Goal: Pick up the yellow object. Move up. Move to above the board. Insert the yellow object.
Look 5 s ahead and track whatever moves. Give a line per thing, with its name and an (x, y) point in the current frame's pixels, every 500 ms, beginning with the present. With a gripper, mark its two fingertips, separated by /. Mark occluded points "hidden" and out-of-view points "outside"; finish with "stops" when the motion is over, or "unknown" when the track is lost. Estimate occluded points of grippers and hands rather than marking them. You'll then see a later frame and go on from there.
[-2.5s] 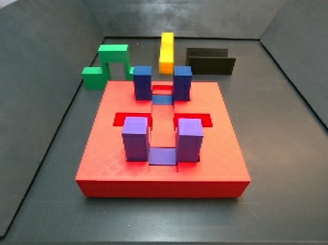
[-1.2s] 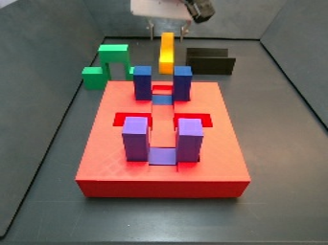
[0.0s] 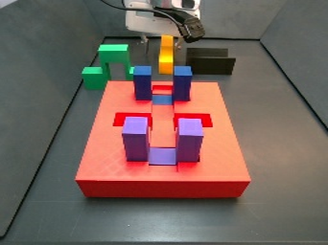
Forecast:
yellow bar: (167, 53) (167, 53) (167, 53) (167, 53) (163, 52) (160, 52) (159, 51) (159, 38) hidden hidden hidden
gripper: (173, 56)/(147, 52) (177, 54)/(151, 51) (175, 55)/(149, 52) (174, 56)/(148, 53) (165, 53)/(153, 52) (164, 54)/(153, 52) (165, 54)/(153, 53) (165, 39)/(152, 38) outside outside outside

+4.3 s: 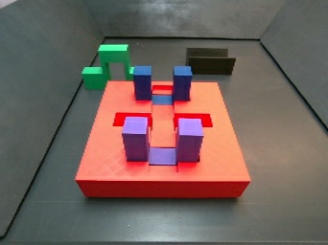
yellow bar: hidden hidden hidden hidden hidden hidden (176, 55) (173, 73) (162, 88) (155, 93) (156, 96)
gripper: outside outside outside outside outside outside (186, 36)/(156, 36) (184, 74)/(158, 73) (175, 83)/(150, 82) (168, 87)/(144, 86) (169, 90)/(144, 88)

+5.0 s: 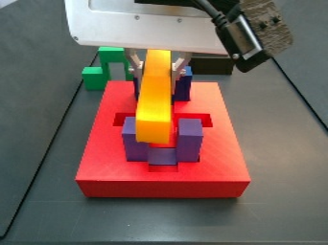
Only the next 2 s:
yellow bar: (156, 96) (163, 98) (161, 105) (164, 113) (164, 119)
gripper: (169, 90)/(144, 88) (176, 91)/(152, 90) (173, 98)/(149, 97) (174, 107)/(151, 105) (174, 113)/(151, 111)

